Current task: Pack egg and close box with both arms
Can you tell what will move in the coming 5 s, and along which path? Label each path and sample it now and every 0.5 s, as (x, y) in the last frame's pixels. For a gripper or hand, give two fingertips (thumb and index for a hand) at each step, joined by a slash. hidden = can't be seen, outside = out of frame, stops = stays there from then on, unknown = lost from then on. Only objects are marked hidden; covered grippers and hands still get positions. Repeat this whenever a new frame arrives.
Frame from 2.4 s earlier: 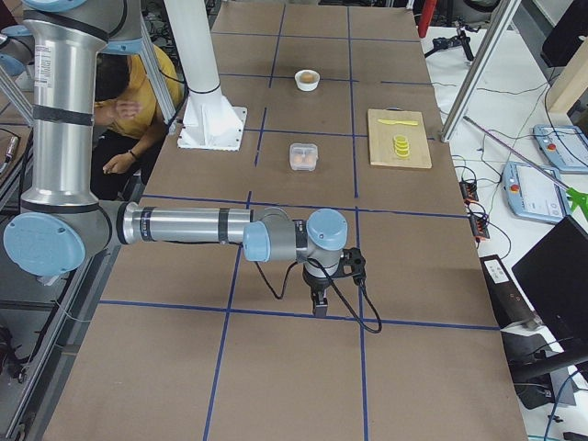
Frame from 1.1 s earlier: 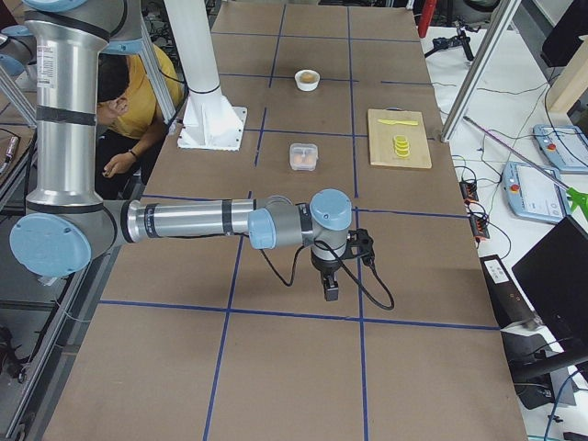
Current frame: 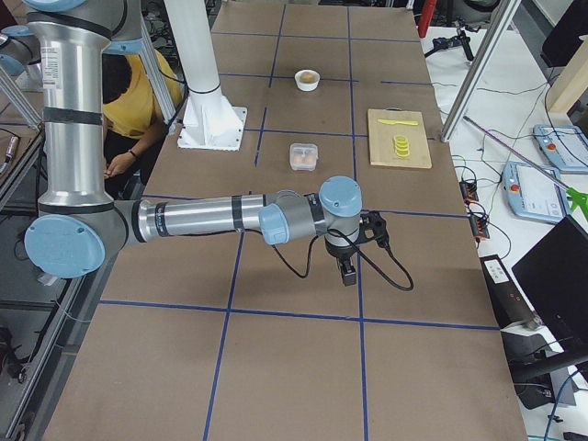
human hand on the left: outside outside (112, 164)/(109, 173) (112, 165)/(108, 174) (111, 167)/(107, 177) (110, 167)/(106, 177) (109, 164)/(105, 174) (112, 164)/(108, 174) (114, 151)/(108, 161) (118, 159)/(114, 169) (121, 166)/(118, 176)
human hand on the right: (107, 171)/(105, 177) (109, 170)/(108, 177) (111, 170)/(111, 177) (110, 171)/(111, 178) (109, 173)/(110, 180) (108, 174)/(107, 180) (107, 170)/(104, 176) (111, 171)/(107, 177) (110, 160)/(107, 165) (116, 165)/(115, 171) (120, 169)/(121, 176)
robot's left gripper: outside (352, 3)/(344, 9) (335, 37)/(333, 41) (319, 61)/(319, 67) (313, 69)/(313, 76) (309, 74)/(309, 81) (306, 75)/(306, 83) (307, 74)/(306, 82) (306, 75)/(305, 83) (305, 78)/(304, 85) (306, 80)/(305, 88)

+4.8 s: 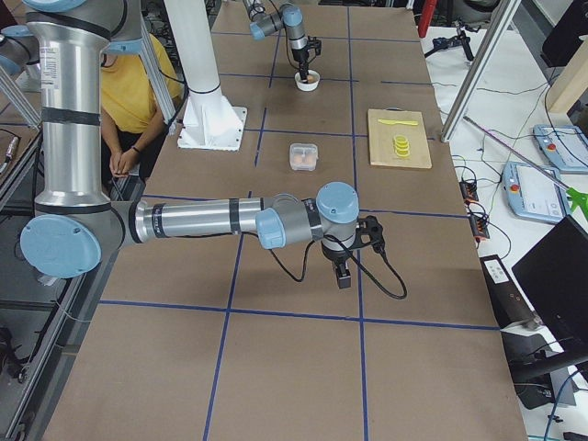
brown egg: (309, 79) (309, 79) (309, 79) (311, 79) (315, 80) (319, 81) (316, 94) (309, 114) (302, 133) (301, 140) (299, 146)
human hand on the right: (119, 169)/(120, 175) (121, 170)/(121, 177) (122, 171)/(123, 178) (118, 173)/(118, 181) (108, 179)/(109, 186) (98, 184)/(99, 192) stops
robot's left gripper: (305, 79)/(304, 87) (306, 81)/(305, 88) (306, 82)/(305, 88) (307, 81)/(306, 86) (312, 76)/(310, 80) (320, 84)/(313, 86) (321, 98)/(312, 99) (310, 121)/(300, 123) (306, 137)/(296, 140) (306, 146)/(296, 148) (305, 148)/(295, 150)

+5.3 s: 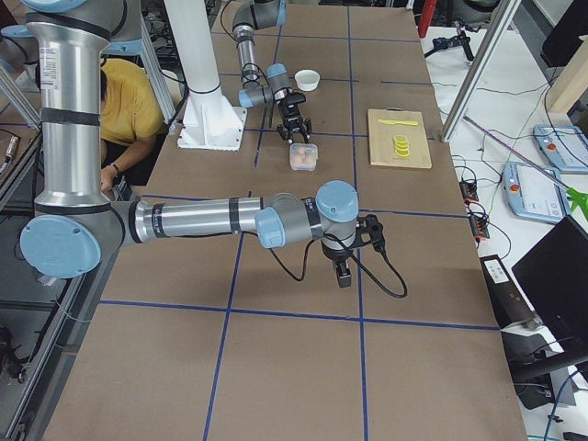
robot's left gripper: (305, 147)/(294, 150) (308, 144)/(291, 148) (316, 135)/(296, 140) (325, 110)/(307, 116) (347, 63)/(334, 71) (368, 14)/(357, 26) outside/(351, 4) outside stops
robot's right gripper: (334, 252)/(342, 281) (334, 252)/(342, 281) (334, 252)/(342, 281) (334, 252)/(342, 281) (333, 252)/(341, 282) (333, 254)/(340, 284) (334, 253)/(341, 282) (334, 250)/(340, 279) (326, 212)/(329, 238) (313, 185)/(312, 209) (307, 167)/(306, 184)

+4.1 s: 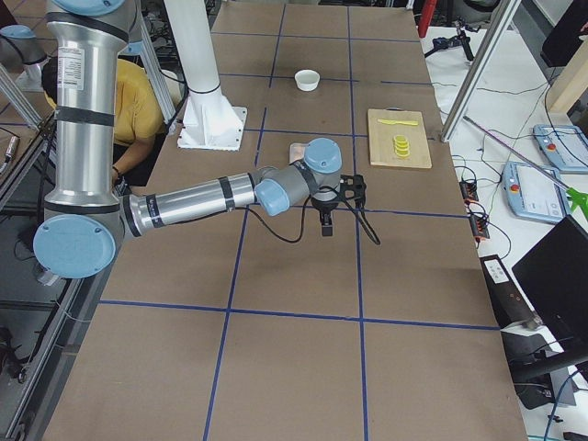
robot's right gripper: (325, 206)/(327, 233) (311, 183)/(310, 206) (306, 164)/(305, 180) (307, 149)/(307, 149) (312, 153)/(312, 153) (323, 186)/(323, 186) (328, 242)/(328, 242) (327, 279)/(328, 284) (314, 281)/(319, 308) (309, 288)/(313, 319) (308, 287)/(311, 318)

